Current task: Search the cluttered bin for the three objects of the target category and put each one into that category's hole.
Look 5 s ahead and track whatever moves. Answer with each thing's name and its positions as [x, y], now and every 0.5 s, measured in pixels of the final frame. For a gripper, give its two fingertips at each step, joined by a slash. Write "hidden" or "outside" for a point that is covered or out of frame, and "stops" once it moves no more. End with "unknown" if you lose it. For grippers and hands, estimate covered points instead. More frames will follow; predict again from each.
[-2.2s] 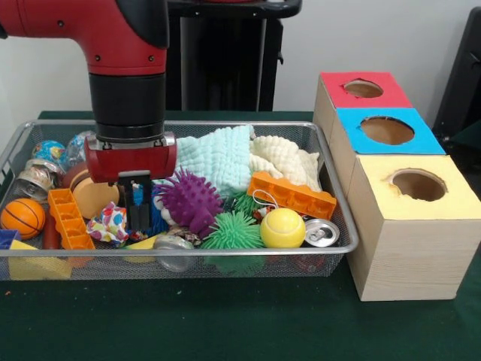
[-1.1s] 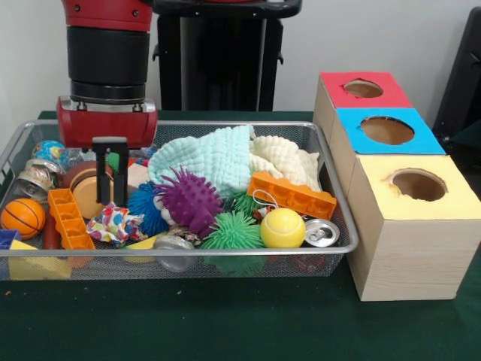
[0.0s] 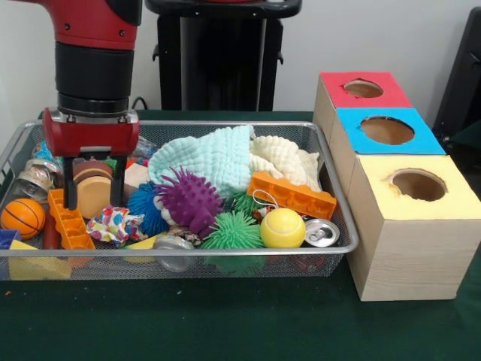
crumpled polka-dot paper: [114, 225] [114, 225] [114, 224] [110, 221] [109, 219] [108, 219] [106, 216] [106, 215] [105, 209] [102, 200] [103, 174]
crushed silver can: [176, 249] [176, 249] [174, 246] [160, 244] stops
gripper: [107, 207]/[74, 211] [155, 216]/[129, 221] [170, 221]/[145, 227] [136, 226]/[109, 232] [135, 231]/[108, 237] [134, 235]/[106, 241] [112, 234]/[112, 234] [117, 235]/[117, 235] [115, 226]/[115, 226] [119, 221]/[119, 221] [115, 195]/[115, 195]

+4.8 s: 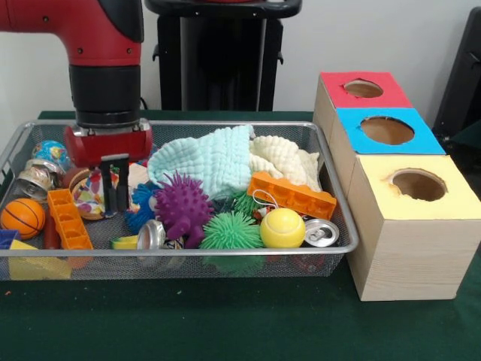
crumpled polka-dot paper: [100, 194] [105, 155] [148, 118] [182, 88] [193, 72] [186, 62] [192, 48] [238, 42] [279, 53] [313, 70] [347, 98]
gripper: [115, 213]/[115, 213] [120, 176]/[120, 176] [154, 136]/[154, 136] [213, 104]/[213, 104] [221, 92]/[221, 92] [214, 81]/[214, 81] [217, 68]/[217, 68] [273, 60]/[273, 60] [312, 66]/[312, 66] [333, 88]/[333, 88] [365, 115]/[365, 115]

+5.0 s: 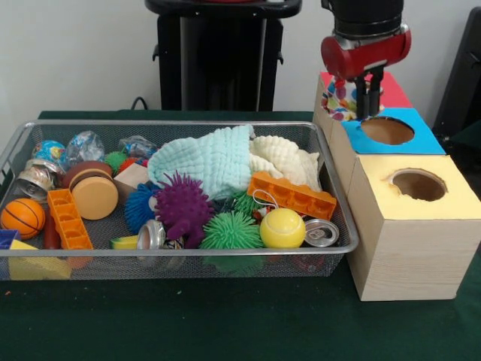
crumpled polka-dot paper: [347, 98] [373, 114] [387, 120] [409, 129] [433, 140] [447, 153] [451, 165] [447, 174] [416, 173] [375, 175] [356, 173]
gripper: [367, 117]/[367, 117] [396, 133]/[396, 133] [410, 137]/[410, 137] [435, 145]/[435, 145] [457, 157]/[457, 157] outside outside outside [463, 190]/[463, 190] [396, 191]/[396, 191] [383, 189]/[383, 189]

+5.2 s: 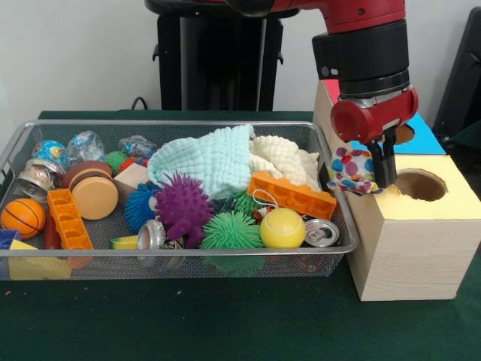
crumpled polka-dot paper: [356, 171] [342, 209] [336, 223] stops
gripper: [388, 185]/[388, 185] [427, 172]/[427, 172] [473, 155]/[473, 155] [467, 156]/[467, 156] [409, 172]/[409, 172] [393, 183]/[393, 183] [386, 185]/[386, 185] [372, 191]/[372, 191] [349, 196]/[349, 196] [351, 193]/[326, 205] [354, 195]/[328, 207]

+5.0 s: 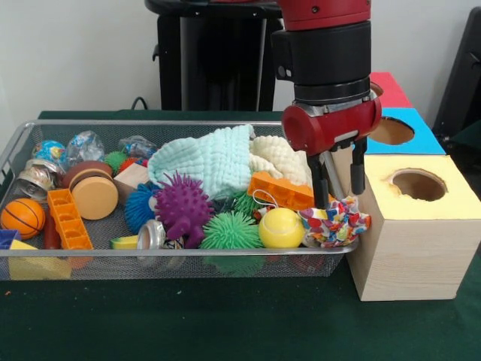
crumpled polka-dot paper: [336, 223] [336, 223] [336, 223] [331, 223] [315, 218] [308, 215] [301, 216] [303, 214] [310, 197] [325, 170] [345, 138]
yellow tennis ball: [281, 229] [281, 229] [281, 229] [280, 229] [271, 229] [262, 229] [268, 229] [268, 229] [272, 229] stops
gripper: [354, 195]/[328, 207] [354, 199]/[329, 210] [356, 216]/[333, 228] [341, 220]/[319, 231] [323, 212]/[303, 222] [309, 209]/[290, 218] [293, 215]/[293, 215] [293, 214]/[293, 214] [299, 195]/[299, 195] [310, 177]/[310, 177] [329, 144]/[329, 144]

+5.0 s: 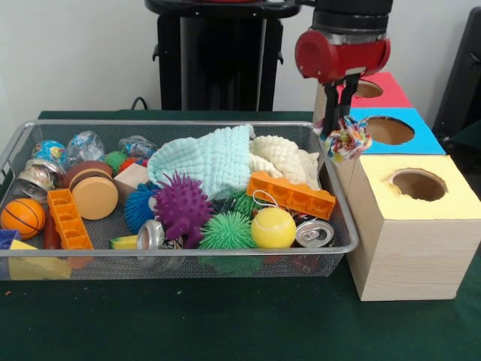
crumpled polka-dot paper: [345, 138] [385, 110] [426, 110] [427, 124] [428, 129] [430, 142] [435, 160] [429, 181] [420, 192] stops
gripper: [332, 139]/[332, 139] [376, 105]/[376, 105] [416, 105]/[416, 105] [419, 119]/[419, 119] [417, 123]/[417, 123] [418, 138]/[418, 138] [424, 156]/[424, 156] [423, 176]/[423, 176] [410, 195]/[410, 195] stops

